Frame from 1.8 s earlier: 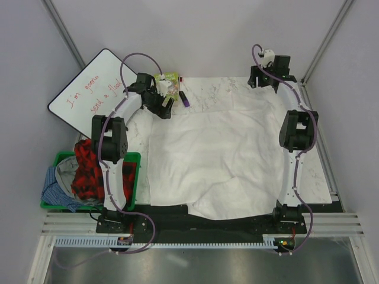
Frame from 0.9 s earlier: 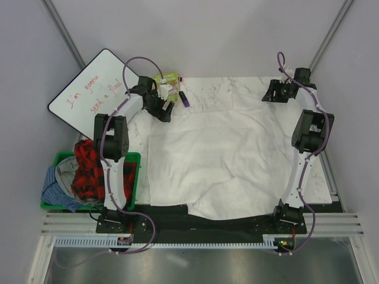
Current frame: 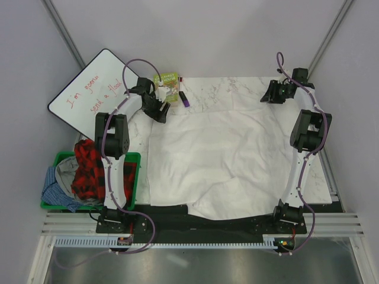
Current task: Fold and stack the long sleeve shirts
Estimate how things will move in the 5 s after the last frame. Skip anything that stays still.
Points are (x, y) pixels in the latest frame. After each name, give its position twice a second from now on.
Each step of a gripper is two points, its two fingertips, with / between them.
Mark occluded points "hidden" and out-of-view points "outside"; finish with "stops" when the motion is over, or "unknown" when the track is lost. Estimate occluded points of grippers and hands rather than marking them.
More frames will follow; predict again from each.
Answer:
robot's left gripper: (156, 116)/(165, 122) (158, 118)/(162, 121) (156, 112)/(163, 117) (159, 114)/(162, 117) (161, 116)/(161, 116) (158, 111)/(158, 111) (155, 126)/(155, 126) (154, 132)/(154, 132) (154, 144)/(157, 149) (154, 125)/(159, 133) (154, 149)/(156, 153)
robot's right gripper: (261, 101)/(266, 102) (264, 101)/(264, 101) (263, 101)/(263, 101) (263, 101)/(263, 101) (265, 94)/(265, 94) (267, 97)/(267, 97) (271, 108)/(271, 108) (274, 120)/(274, 120) (272, 136)/(273, 136) (276, 126)/(279, 125) (271, 144)/(272, 144)

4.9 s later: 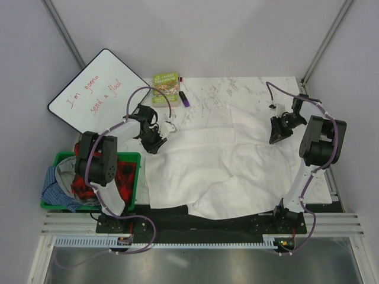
robot's left gripper: (154, 149)/(156, 153) (159, 145)/(162, 150) (165, 128)/(172, 139) (162, 131)/(171, 143) (159, 129)/(169, 140) (159, 128)/(170, 140) (161, 128)/(171, 140) (161, 129)/(171, 140) (161, 128)/(172, 139) (174, 127)/(183, 143) (179, 135)/(190, 150)
robot's right gripper: (270, 143)/(272, 142) (271, 132)/(276, 132) (240, 100)/(251, 97) (236, 107)/(239, 106) (243, 108)/(243, 108) (249, 155)/(254, 147) (239, 127)/(247, 125) (234, 128)/(241, 128) (235, 132)/(235, 132) (238, 136)/(238, 136) (234, 135)/(237, 134)

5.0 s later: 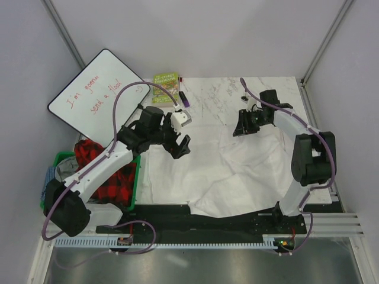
robot's left gripper: (179, 135)/(190, 150) (175, 139)/(186, 153) (175, 139)/(186, 154) (177, 138)/(189, 153) (201, 138)/(213, 154) (203, 135)/(213, 145) (210, 140)/(210, 140) (215, 148)/(215, 148) (227, 179)/(227, 179) (224, 190)/(224, 190) (215, 156)/(215, 156)
robot's right gripper: (234, 135)/(237, 134) (232, 134)/(238, 134) (230, 136)/(234, 137) (226, 142)/(226, 142) (215, 137)/(215, 137) (212, 136)/(212, 136) (212, 135)/(212, 135) (242, 106)/(249, 109) (266, 123)/(274, 123) (270, 127)/(279, 125) (297, 125)/(305, 125)

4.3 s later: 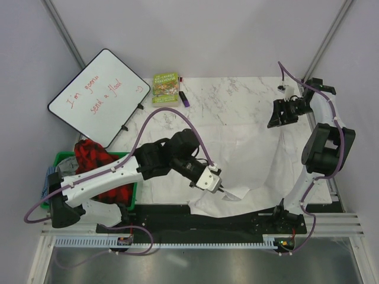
robot's left gripper: (224, 191)/(224, 191) (218, 163)/(218, 163) (216, 163)/(216, 163) (201, 142)/(201, 142) (180, 143)/(180, 143) (167, 144)/(174, 148) (167, 137)/(172, 140) (166, 147)/(171, 150) (168, 136)/(175, 139) (168, 138)/(174, 140) (171, 138)/(171, 138)
robot's right gripper: (268, 126)/(276, 125) (293, 122)/(302, 121) (286, 121)/(292, 121) (258, 129)/(264, 128) (262, 131)/(268, 130) (264, 133)/(269, 131) (263, 135)/(267, 132) (261, 141)/(265, 139) (260, 131)/(266, 128) (257, 137)/(265, 135) (258, 138)/(266, 136)

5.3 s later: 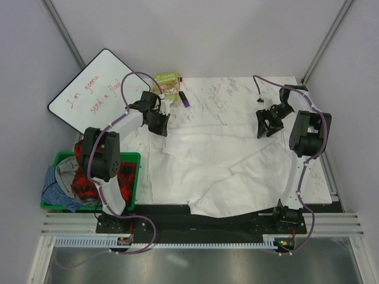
white long sleeve shirt: (222, 167) (222, 167) (222, 167) (221, 167) (222, 163) (225, 158) (227, 155) stops
robot's left gripper: (167, 135)/(167, 135) (161, 136)/(162, 136) (158, 121)/(164, 126) (153, 129)/(158, 134) (157, 125)/(157, 125) (154, 103)/(157, 105) (164, 136)/(168, 145) (164, 164)/(167, 173) (159, 158)/(162, 164) (161, 160)/(165, 168) (182, 176)/(181, 190)
robot's right gripper: (258, 137)/(267, 136) (260, 132)/(268, 130) (264, 124)/(273, 118) (270, 128)/(276, 123) (275, 123)/(275, 123) (272, 111)/(284, 104) (291, 137)/(302, 125) (276, 168)/(283, 159) (276, 166)/(283, 158) (279, 186)/(283, 177) (273, 187)/(277, 176)

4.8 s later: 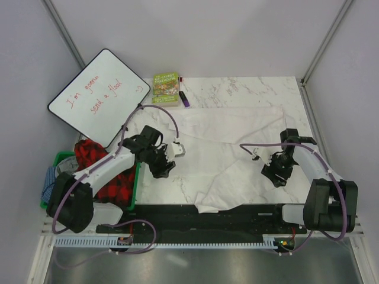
white long sleeve shirt: (227, 154) (227, 150) (227, 146) (227, 144) (226, 142) (227, 148) (232, 160) stops
robot's left gripper: (166, 167)/(169, 177) (209, 196)/(205, 213) (207, 200)/(207, 200) (220, 137)/(220, 137) (215, 126)/(215, 126) (215, 134)/(215, 134) (217, 210)/(215, 217) (169, 174)/(170, 180) (168, 168)/(168, 174) (167, 171)/(167, 176) (164, 172)/(164, 172)
robot's right gripper: (275, 186)/(278, 176) (271, 181)/(276, 170) (268, 181)/(274, 167) (264, 168)/(270, 153) (264, 173)/(269, 158) (272, 157)/(272, 157) (277, 162)/(277, 162) (276, 168)/(276, 168) (278, 165)/(278, 165) (278, 165)/(278, 165) (282, 160)/(282, 160)

